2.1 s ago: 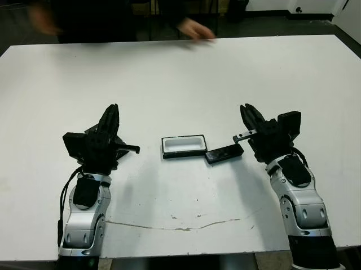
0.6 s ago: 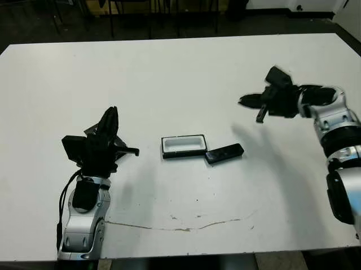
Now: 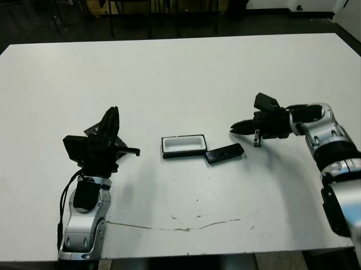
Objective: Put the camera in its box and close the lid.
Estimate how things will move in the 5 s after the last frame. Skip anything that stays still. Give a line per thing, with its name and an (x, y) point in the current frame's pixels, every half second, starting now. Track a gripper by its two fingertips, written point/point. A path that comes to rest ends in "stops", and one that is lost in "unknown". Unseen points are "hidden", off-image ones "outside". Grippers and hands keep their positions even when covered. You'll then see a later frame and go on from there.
small black camera: (225, 154) (225, 155) (226, 159) (226, 163) stops
right gripper: (230, 131)/(231, 127) (228, 143)/(229, 140) (240, 152)/(240, 148) (244, 162)/(244, 158) (249, 157)/(249, 154) (275, 106)/(278, 102) (243, 148)/(251, 130) (232, 169)/(247, 139) (227, 178)/(243, 146) (221, 175)/(235, 153) (224, 168)/(230, 159)

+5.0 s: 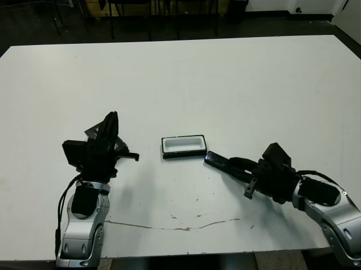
small black camera: (225, 165) (225, 165) (225, 165) (225, 165) (225, 165) (225, 165) (226, 163) (230, 157) (234, 152) (211, 124) (192, 118)
right gripper: (224, 168)/(230, 159) (232, 156)/(242, 142) (240, 143)/(255, 125) (230, 149)/(246, 124) (219, 159)/(235, 128) (221, 169)/(235, 141) (224, 172)/(236, 149) (229, 166)/(239, 148) (234, 159)/(241, 147) (213, 131)/(217, 118) (195, 124)/(197, 111)

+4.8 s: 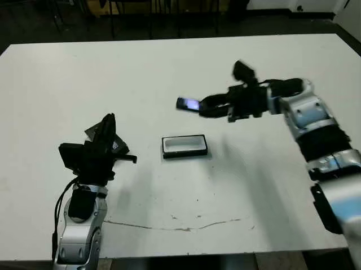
small black camera: (197, 107) (185, 135) (185, 141) (185, 143) stops
left gripper: (109, 114)/(113, 113) (109, 113)/(114, 113) (109, 113)/(115, 113) (109, 113)/(115, 113) (110, 114)/(115, 114) (110, 115)/(114, 115) (109, 116)/(114, 116) (103, 115)/(108, 115) (59, 117)/(65, 117) (52, 125)/(57, 125) (75, 135)/(78, 136)
right gripper: (200, 114)/(202, 101) (189, 139)/(188, 127) (190, 145)/(189, 133) (189, 147)/(188, 135) (187, 147)/(187, 135) (192, 129)/(202, 108) (197, 110)/(217, 81) (203, 110)/(221, 86) (217, 111)/(225, 101) (229, 107)/(233, 102) (235, 104)/(240, 99)

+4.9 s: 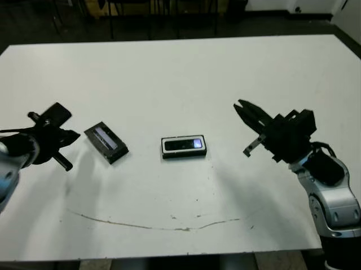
black box lid: (107, 142) (107, 142) (108, 142) (110, 142) (113, 142) (121, 146) (128, 150) (131, 151) stops
left gripper: (78, 134)/(80, 135) (66, 140)/(67, 142) (70, 138)/(71, 140) (82, 132)/(84, 133) (95, 126)/(97, 128) (110, 125)/(112, 127) (124, 124)/(127, 125) (118, 103)/(121, 104) (103, 82)/(110, 84) (111, 107)/(130, 120) (110, 117)/(143, 137)
right gripper: (234, 105)/(239, 100) (239, 101)/(244, 96) (241, 100)/(246, 96) (242, 100)/(246, 96) (243, 101)/(247, 96) (243, 101)/(247, 96) (243, 101)/(248, 96) (243, 102)/(248, 98) (243, 105)/(248, 100) (243, 107)/(248, 103) (243, 109)/(248, 106)

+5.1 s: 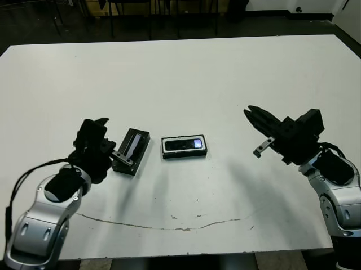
black box lid: (131, 151) (131, 151) (131, 151) (133, 151) (135, 151) (138, 150) (120, 113) (139, 112) (157, 112) (170, 120) (175, 135)
left gripper: (109, 119)/(144, 139) (109, 136)/(147, 150) (107, 147)/(145, 159) (110, 151)/(145, 161) (114, 154)/(144, 163) (117, 157)/(144, 165) (99, 125)/(127, 132) (116, 118)/(137, 130) (134, 112)/(147, 129) (148, 115)/(158, 134) (155, 130)/(162, 148)

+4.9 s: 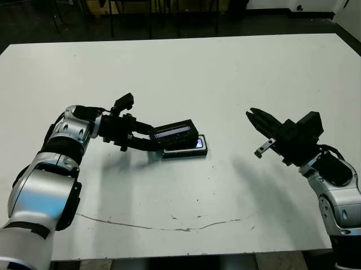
black box lid: (174, 134) (178, 140) (179, 140) (180, 142) (183, 143) (189, 143) (189, 145) stops
left gripper: (155, 129)/(162, 147) (159, 133)/(163, 152) (160, 134)/(164, 155) (162, 135)/(165, 156) (165, 136)/(167, 157) (170, 136)/(171, 157) (170, 136)/(171, 157) (170, 136)/(170, 158) (169, 132)/(167, 160) (140, 132)/(138, 164) (121, 110)/(137, 137)

